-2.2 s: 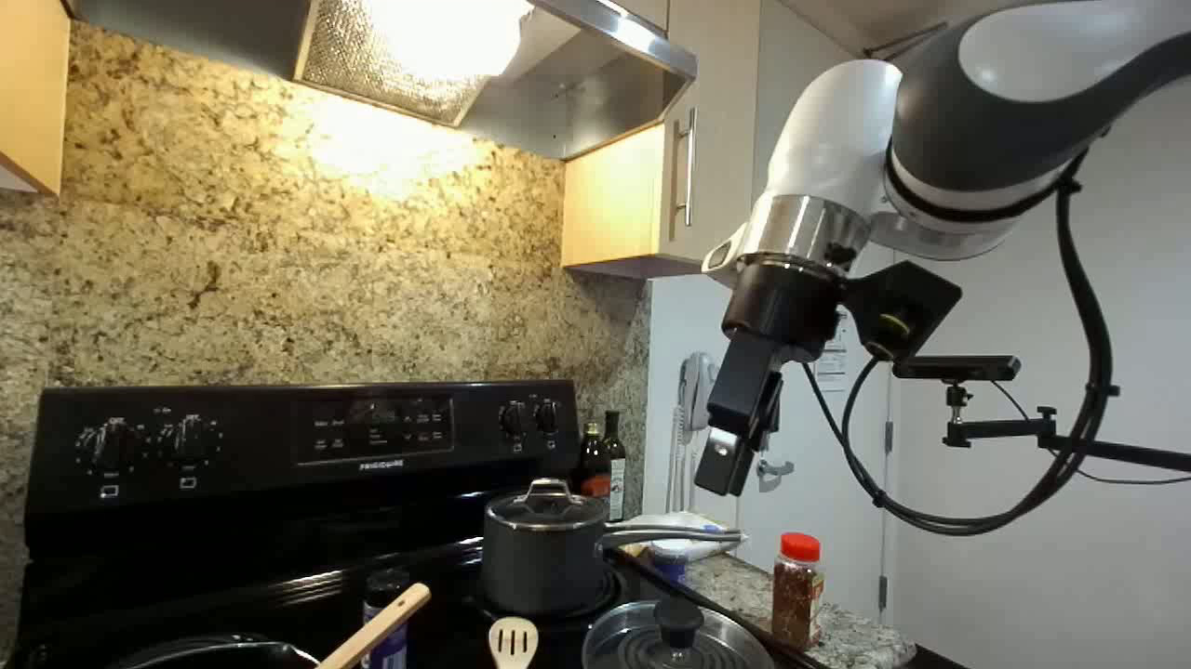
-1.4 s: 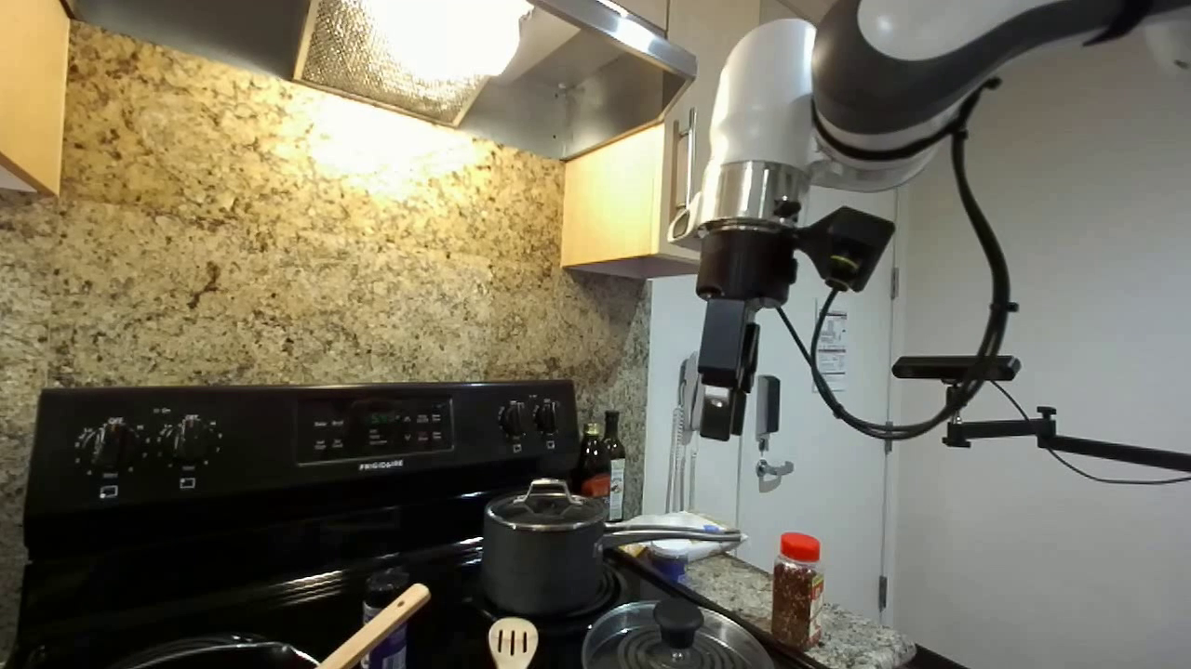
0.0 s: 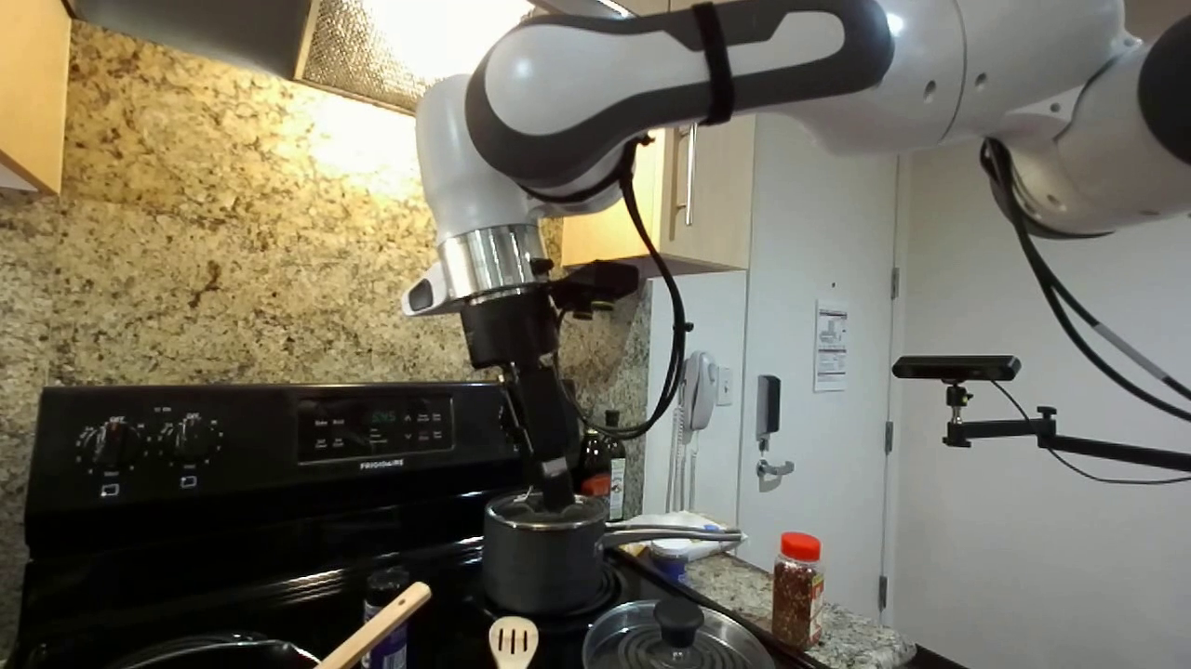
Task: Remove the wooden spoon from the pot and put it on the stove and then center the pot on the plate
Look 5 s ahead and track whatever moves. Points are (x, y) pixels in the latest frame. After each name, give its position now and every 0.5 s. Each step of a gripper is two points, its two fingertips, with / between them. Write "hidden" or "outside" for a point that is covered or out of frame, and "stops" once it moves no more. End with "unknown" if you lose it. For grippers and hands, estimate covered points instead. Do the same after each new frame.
plain wooden spoon: (368, 634) (368, 634) (368, 634) (368, 634) (368, 634) (357, 630) (342, 624) (317, 616) (181, 576) (169, 526) (150, 524)
gripper: (541, 482)/(560, 506) (499, 507)/(537, 530) (421, 561)/(473, 580) (391, 574)/(434, 600) (377, 608)/(414, 640) (383, 638)/(407, 660) (393, 647)/(404, 656) (383, 595)/(393, 604) (347, 525)/(344, 536) (325, 521)/(311, 532) (288, 560)/(265, 573)

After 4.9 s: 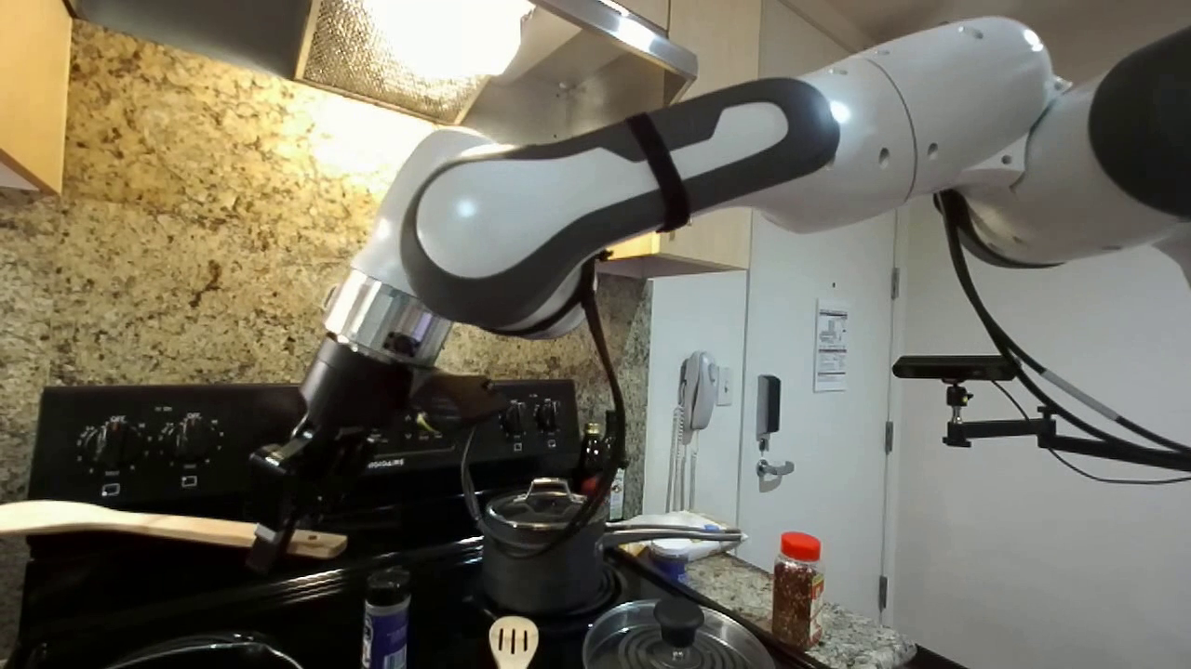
plain wooden spoon: (149, 524) (162, 520) (301, 494) (455, 529) (506, 533) (539, 574) (526, 635) (486, 663) (474, 661) stops
gripper: (285, 554)/(262, 566) (292, 554)/(269, 566) (395, 527)/(375, 536) (532, 567)/(512, 575) (579, 579)/(559, 584) (599, 614)/(574, 616) outside outside outside outside outside

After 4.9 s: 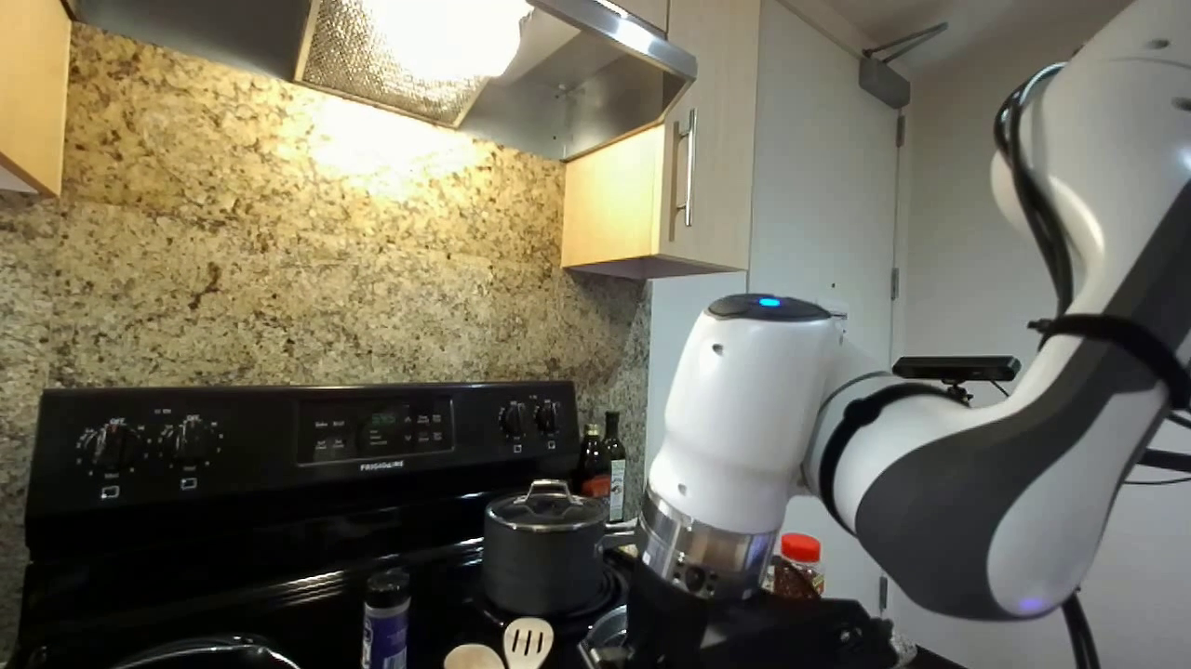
black pot with silver rim: (203, 656) (203, 656) (203, 656) (203, 656) (203, 656) (203, 656) (204, 656) (212, 656) (221, 653) (230, 650) (238, 647)
gripper: outside (718, 630)/outside (699, 625)/outside (643, 630)/outside (564, 667)/outside outside outside outside outside outside outside

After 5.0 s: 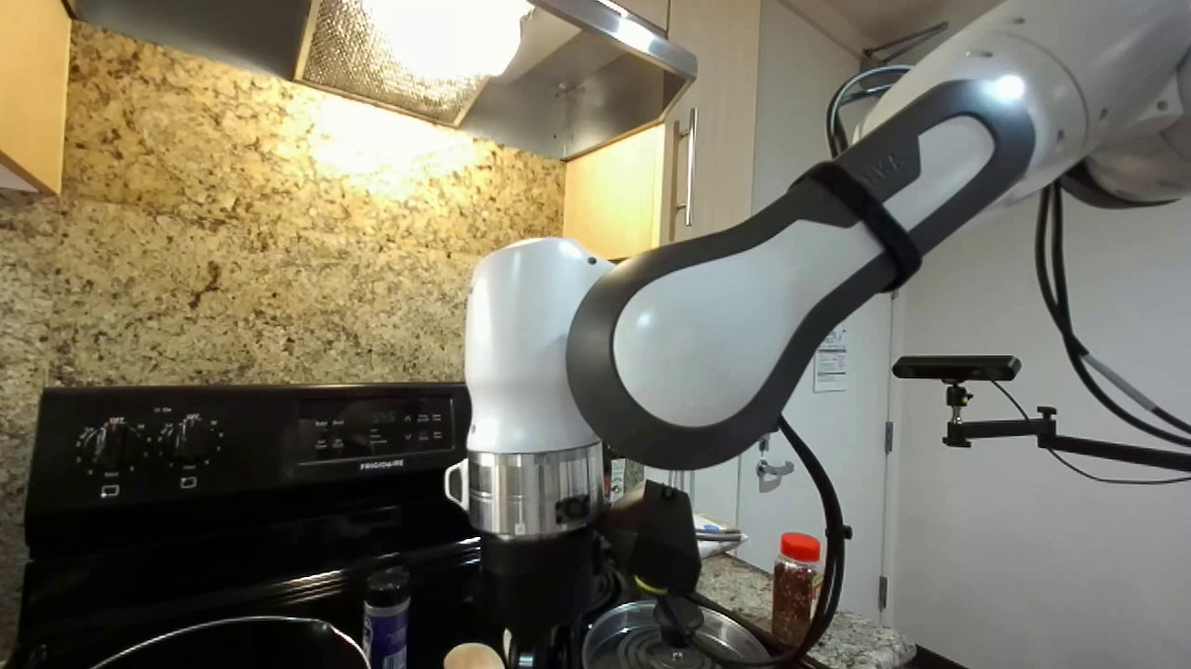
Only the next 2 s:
gripper: outside outside outside outside (551, 631)/outside

